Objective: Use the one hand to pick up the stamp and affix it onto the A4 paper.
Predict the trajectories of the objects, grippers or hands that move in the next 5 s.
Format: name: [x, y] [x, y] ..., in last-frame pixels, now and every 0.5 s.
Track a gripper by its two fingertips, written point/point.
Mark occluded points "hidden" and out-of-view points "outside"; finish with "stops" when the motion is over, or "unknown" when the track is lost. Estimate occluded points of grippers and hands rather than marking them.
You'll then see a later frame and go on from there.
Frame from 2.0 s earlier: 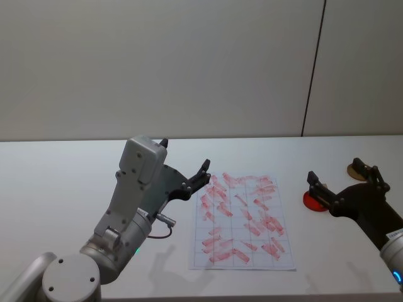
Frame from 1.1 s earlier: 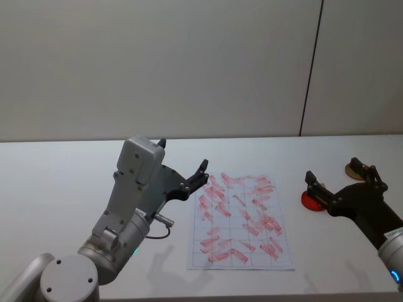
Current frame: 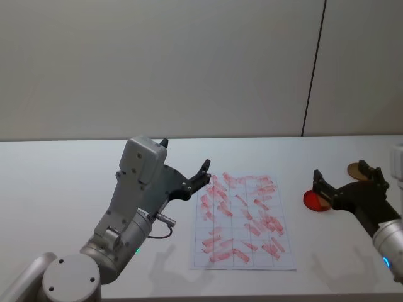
wooden stamp: [324, 195] [324, 195] [324, 195] [324, 195] [324, 195] [324, 195] [325, 196] [325, 197] [326, 190] [326, 178] [309, 173]
robot's right gripper: [310, 181]/[351, 171] [318, 178]/[356, 172] [316, 177]/[353, 174] [312, 182]/[347, 180] [308, 188]/[341, 186] [312, 194]/[333, 193] [319, 197]/[327, 196] [321, 200]/[328, 199] [321, 203]/[329, 203] [320, 184]/[328, 183] [310, 154]/[318, 153]

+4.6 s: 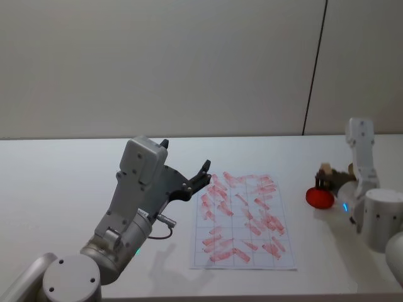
wooden stamp: [326, 176] [304, 172] [282, 168] [269, 193] [255, 219] [251, 228] [248, 232] [249, 234] [251, 235] [252, 232] [256, 202]
robot's right gripper: [320, 177]/[327, 177] [304, 153]/[313, 152] [274, 173]/[282, 171] [257, 203]/[265, 200] [247, 226]/[255, 223] [242, 237]/[249, 234] [242, 241]/[248, 237] [244, 243]/[251, 240] [247, 247]/[253, 244] [247, 246]/[254, 242] [246, 214]/[254, 211]

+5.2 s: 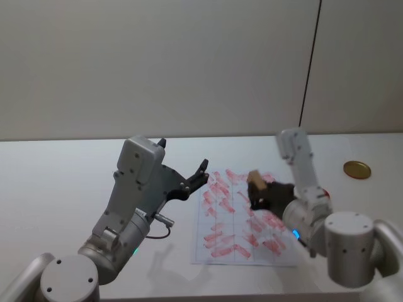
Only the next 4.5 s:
wooden stamp: [258, 184] [297, 160] [334, 166] [330, 177] [326, 187] [326, 189] stops
robot's right gripper: [250, 193]/[257, 191] [288, 168]/[296, 166] [323, 173]/[331, 172] [325, 184]/[333, 183] [318, 193]/[328, 191] [309, 189]/[334, 185] [311, 166]/[344, 162] [333, 151]/[370, 148] [349, 143]/[390, 138] [354, 140]/[396, 135]

